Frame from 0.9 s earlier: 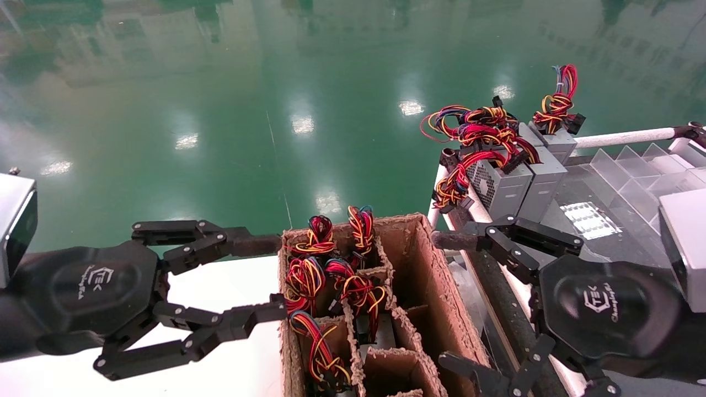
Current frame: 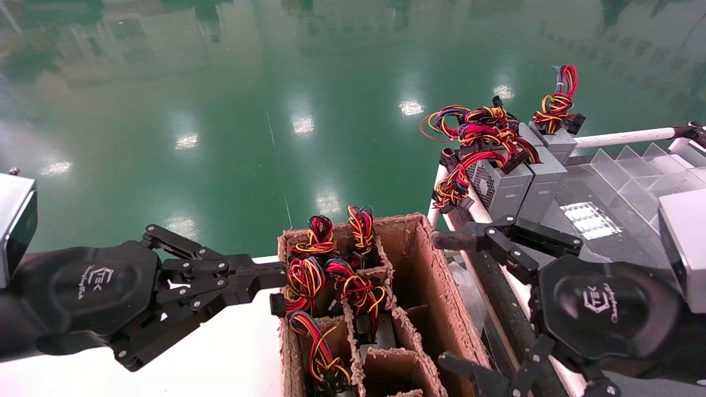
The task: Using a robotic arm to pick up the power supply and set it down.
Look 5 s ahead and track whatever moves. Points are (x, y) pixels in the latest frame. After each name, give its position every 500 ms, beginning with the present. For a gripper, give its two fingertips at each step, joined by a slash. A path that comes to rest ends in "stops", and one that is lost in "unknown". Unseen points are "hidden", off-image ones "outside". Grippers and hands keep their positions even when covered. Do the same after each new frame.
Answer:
grey power supply with coloured cables: (368, 329) (368, 329) (368, 329) (368, 329) (368, 329) (369, 329) (370, 331) (371, 326) (379, 296) (439, 257) (532, 222)
robot's left gripper: (289, 279)/(288, 269) (289, 280)/(288, 269) (286, 297)/(285, 254) (275, 325)/(275, 234) (266, 339)/(267, 225) stops
robot's right gripper: (427, 353)/(434, 258) (421, 315)/(435, 251) (368, 303)/(385, 258) (339, 302)/(356, 259) (336, 292)/(351, 257) (336, 282)/(344, 265) (339, 280)/(341, 275) (341, 266)/(342, 264) (357, 218)/(358, 216) (441, 124)/(442, 122) (576, 70)/(578, 69)

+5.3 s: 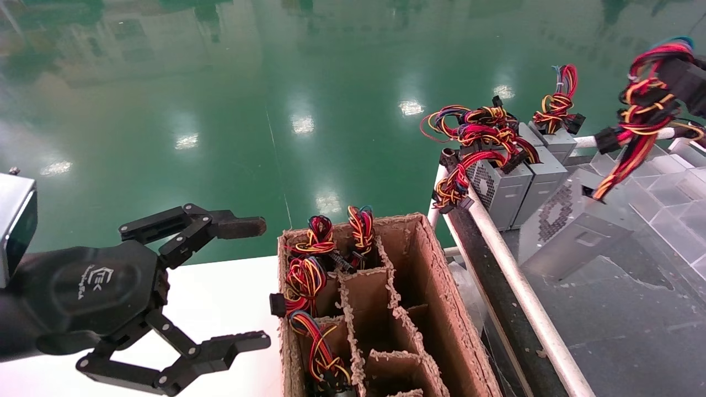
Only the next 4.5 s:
grey power supply with coloured cables: (587, 201) (611, 195) (607, 184) (586, 185) (574, 177) (568, 173) stops
robot's right gripper: (637, 72)/(638, 71) (666, 82)/(668, 82) (648, 88)/(650, 88) (609, 88)/(611, 88) (582, 83)/(584, 82) (572, 77)/(574, 76) (575, 81)/(578, 80) (576, 82)/(590, 78) (577, 62)/(608, 53) (547, 76)/(582, 58)

